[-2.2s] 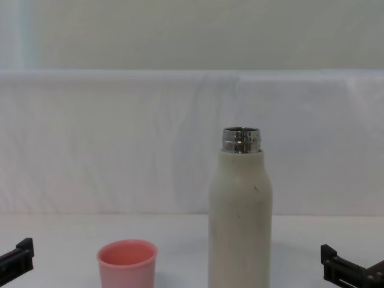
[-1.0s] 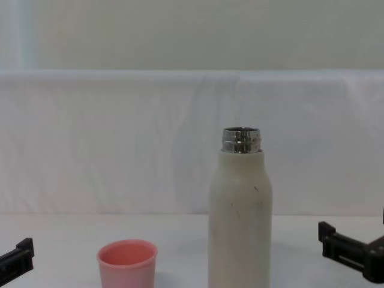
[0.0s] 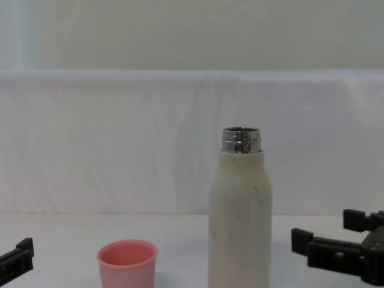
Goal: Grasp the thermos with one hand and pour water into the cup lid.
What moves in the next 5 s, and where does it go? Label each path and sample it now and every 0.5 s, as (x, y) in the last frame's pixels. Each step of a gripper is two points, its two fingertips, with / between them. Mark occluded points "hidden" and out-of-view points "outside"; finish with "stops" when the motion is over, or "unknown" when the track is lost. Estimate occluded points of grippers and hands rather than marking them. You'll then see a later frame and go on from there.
white thermos with steel neck: (240, 218) (240, 218) (240, 218) (238, 218) (232, 218) (231, 218) (235, 218) (236, 218) (243, 214) (251, 208) (259, 203)
robot's right gripper: (290, 232)/(339, 216) (253, 242)/(303, 226) (234, 240)/(283, 226) (223, 232)/(272, 220) (210, 226)/(260, 216) (207, 223)/(257, 212) (205, 218)/(254, 207) (199, 222)/(248, 211) (202, 221)/(248, 211) (202, 221)/(248, 211) (221, 201)/(269, 184)

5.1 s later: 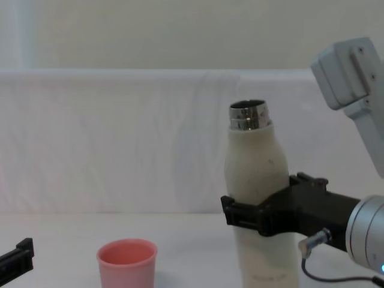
white thermos with steel neck: (260, 202) (252, 200) (242, 202) (229, 213) (224, 215) (221, 216) (225, 217) (227, 218) (224, 216) (223, 214) (221, 212)
robot's right gripper: (224, 196)/(272, 175) (222, 194)/(263, 158) (210, 215)/(242, 170) (204, 224)/(228, 175) (203, 230)/(221, 178) (201, 235)/(215, 182) (206, 238)/(216, 185) (208, 239)/(216, 186) (205, 236)/(211, 183) (201, 235)/(205, 182) (201, 234)/(204, 181)

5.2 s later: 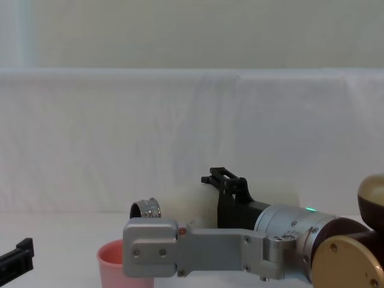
white thermos with steel neck: (221, 212) (221, 210) (221, 209) (220, 207) (221, 206) (232, 199) (249, 188) (277, 186) (259, 201) (238, 211) (231, 215)
robot's right gripper: (202, 233)/(204, 180) (202, 231)/(204, 178) (201, 230)/(204, 177) (201, 231)/(203, 178) (202, 229)/(205, 176) (203, 226)/(211, 172) (221, 203)/(244, 151) (250, 194)/(285, 149) (228, 200)/(269, 167) (202, 212)/(246, 196) (197, 217)/(240, 206)

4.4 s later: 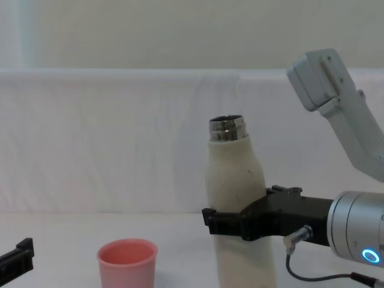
white thermos with steel neck: (240, 209) (232, 215) stops
robot's right gripper: (205, 211)/(248, 193) (198, 217)/(241, 206) (197, 216)/(240, 206) (197, 217)/(241, 207) (197, 219)/(242, 208) (199, 218)/(244, 207) (210, 215)/(255, 206) (213, 220)/(260, 211) (246, 240)/(296, 229) (256, 259)/(307, 244) (256, 259)/(307, 244)

